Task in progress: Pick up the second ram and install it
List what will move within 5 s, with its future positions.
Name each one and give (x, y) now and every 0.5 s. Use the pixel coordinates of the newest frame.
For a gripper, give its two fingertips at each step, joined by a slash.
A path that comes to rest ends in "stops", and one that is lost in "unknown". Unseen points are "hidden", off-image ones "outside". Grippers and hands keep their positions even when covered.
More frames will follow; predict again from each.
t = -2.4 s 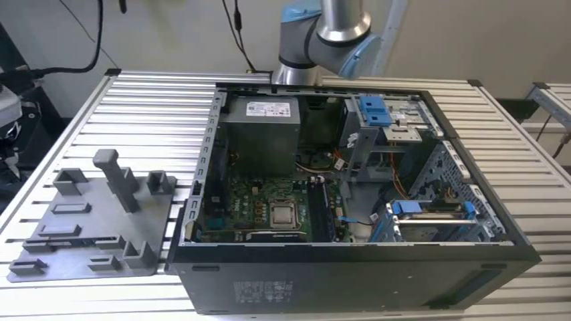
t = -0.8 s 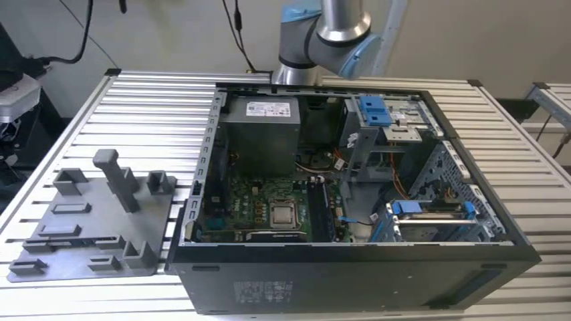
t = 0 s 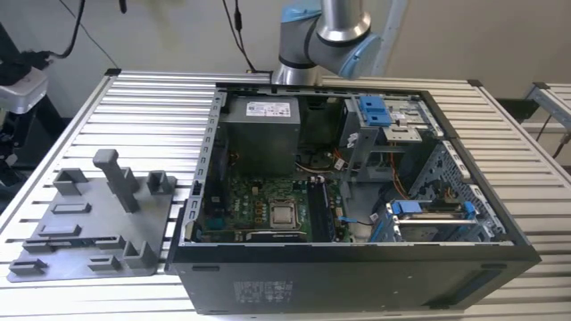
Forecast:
gripper: (12, 184)/(11, 185) (11, 185)/(11, 185) (11, 186)/(11, 186) (18, 185)/(18, 186) (20, 185)/(20, 186) stops

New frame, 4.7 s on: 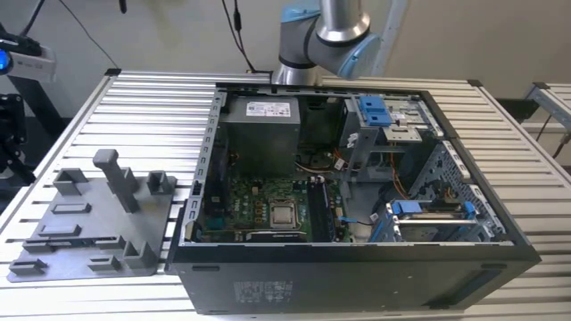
gripper: (25, 186)/(25, 186) (22, 186)/(22, 186) (22, 186)/(22, 186) (22, 186)/(22, 186) (27, 179)/(17, 193) (29, 174)/(13, 198) (29, 174)/(13, 197) (29, 174)/(13, 198) (31, 176)/(15, 200) (34, 179)/(18, 203) (36, 181)/(20, 205)

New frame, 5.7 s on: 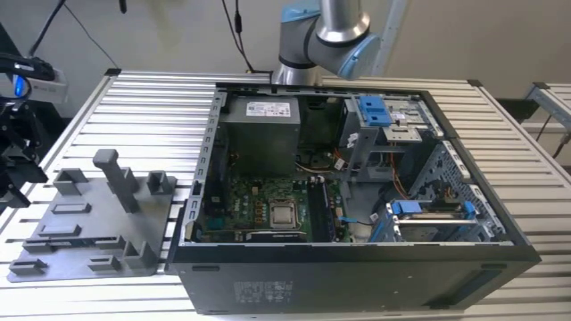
gripper: (39, 184)/(24, 208) (41, 187)/(27, 211) (44, 190)/(30, 214) (47, 193)/(33, 216) (50, 197)/(37, 220) (52, 199)/(39, 222) (53, 200)/(40, 223) (53, 200)/(40, 223) (55, 202)/(42, 225) (58, 205)/(46, 228) (60, 208)/(49, 231)

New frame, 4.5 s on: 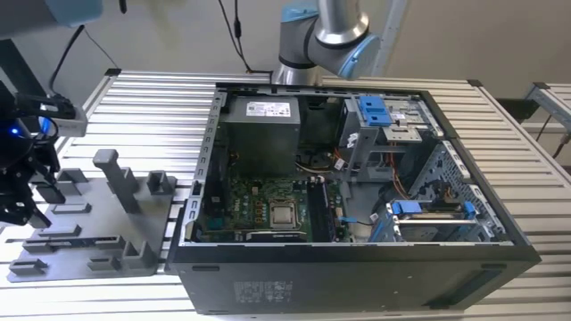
gripper: (58, 205)/(46, 228) (60, 208)/(49, 231) (62, 211)/(51, 233) (64, 213)/(54, 236) (66, 216)/(57, 239) (69, 220)/(60, 242) (72, 222)/(63, 244) (73, 225)/(64, 247) (73, 227)/(65, 249) (74, 229)/(66, 250) (76, 231)/(68, 252)

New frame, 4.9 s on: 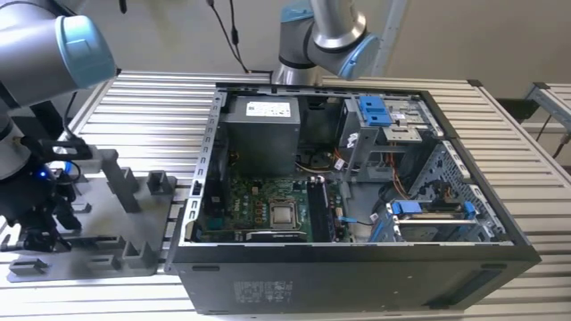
gripper: (75, 230)/(67, 252) (77, 232)/(69, 253) (77, 233)/(70, 254) (78, 233)/(70, 254) (77, 237)/(72, 250) (76, 239)/(73, 248) (75, 241)/(74, 246) (75, 242)/(74, 245) (75, 242)/(74, 245) (74, 241)/(73, 244) (72, 239)/(71, 241)

